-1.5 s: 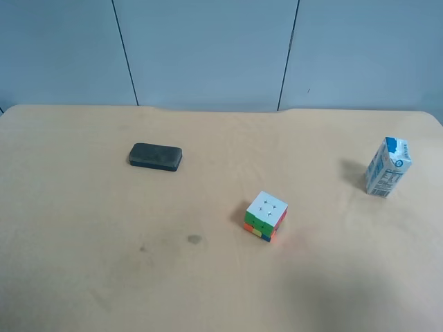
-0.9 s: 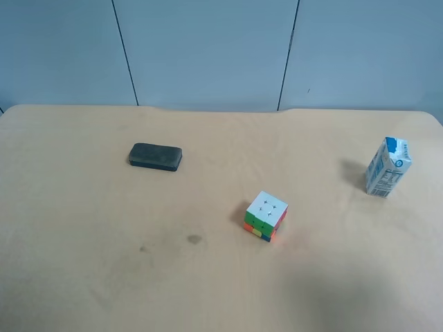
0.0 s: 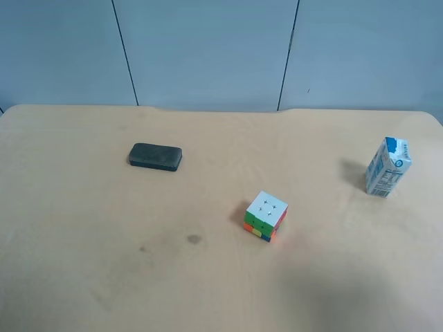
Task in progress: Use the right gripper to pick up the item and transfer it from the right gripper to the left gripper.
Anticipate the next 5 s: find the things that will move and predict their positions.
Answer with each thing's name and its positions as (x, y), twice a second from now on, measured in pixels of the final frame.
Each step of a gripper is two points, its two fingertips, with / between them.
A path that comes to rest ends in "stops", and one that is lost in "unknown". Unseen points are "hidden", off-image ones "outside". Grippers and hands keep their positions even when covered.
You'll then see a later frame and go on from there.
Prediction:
right gripper: outside outside outside (395, 132)/(442, 144) (384, 148)/(441, 161) (373, 156)/(432, 169) (366, 155)/(422, 168) (364, 157)/(418, 170) (364, 161)/(413, 173) (368, 159)/(412, 170) (374, 160)/(408, 167)

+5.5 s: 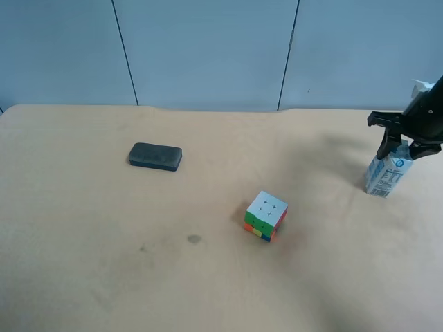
blue and white milk carton: (388, 167) (388, 169) (388, 172) (390, 148) (338, 127) (291, 129) (244, 131) (225, 132) (224, 133) (224, 133) (219, 121)
left gripper: outside outside outside outside outside outside outside outside outside (86, 169)/(83, 174) (110, 119)/(105, 145)
right gripper: (379, 159)/(405, 161) (380, 160)/(405, 162) (381, 163)/(406, 164) (384, 135)/(410, 138) (340, 108)/(363, 116) (295, 109)/(317, 119) (249, 110)/(271, 121) (231, 111)/(253, 123) (231, 112)/(253, 123) (231, 112)/(253, 123) (227, 101)/(247, 114)

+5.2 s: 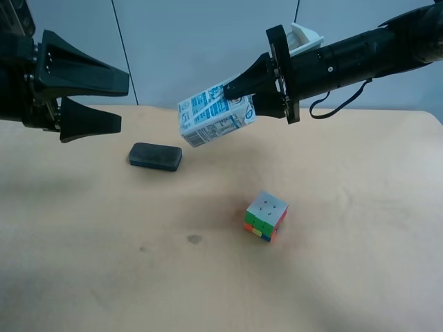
blue and white milk carton: (215, 113) (211, 109) (205, 106) (195, 101) (189, 98) (188, 97) (188, 93) (189, 94) (195, 104) (194, 106) (190, 90)
left gripper: (128, 84)/(120, 124) (143, 98)/(138, 138) (156, 102)/(152, 145) (165, 92)/(161, 138) (171, 86)/(166, 131) (171, 86)/(165, 124) (170, 87)/(164, 116) (170, 89)/(164, 118) (171, 95)/(166, 116) (171, 95)/(165, 118) (166, 78)/(160, 101)
right gripper: (224, 93)/(244, 107) (220, 90)/(240, 105) (214, 86)/(235, 102) (204, 82)/(226, 98) (199, 79)/(221, 96) (199, 78)/(221, 95) (199, 74)/(221, 91) (198, 75)/(222, 93) (195, 77)/(226, 112) (199, 89)/(228, 119) (235, 86)/(260, 108)

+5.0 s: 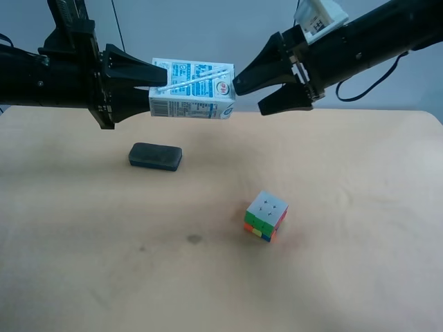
blue and white milk carton: (192, 89) (171, 104) (150, 119) (134, 128) (124, 132) (99, 138) (94, 139) (93, 138) (70, 140) (69, 161) (71, 162)
left gripper: (167, 77)/(161, 100) (153, 91)/(146, 107) (139, 105)/(130, 113) (127, 115)/(116, 121) (118, 120)/(106, 124) (96, 127)/(82, 129) (93, 128)/(78, 130) (93, 127)/(78, 129) (72, 130)/(55, 131) (72, 150)/(51, 149) (74, 152)/(52, 150)

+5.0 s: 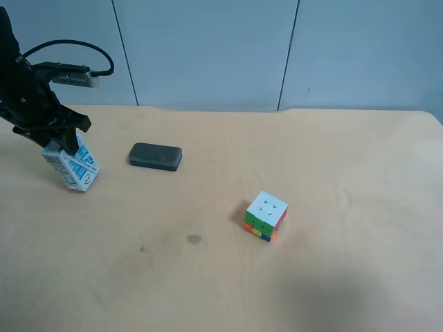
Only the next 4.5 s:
left gripper: (74, 152)/(53, 150) (67, 134)/(46, 129) (59, 116)/(39, 108) (38, 93)/(19, 84) outside outside outside outside outside outside

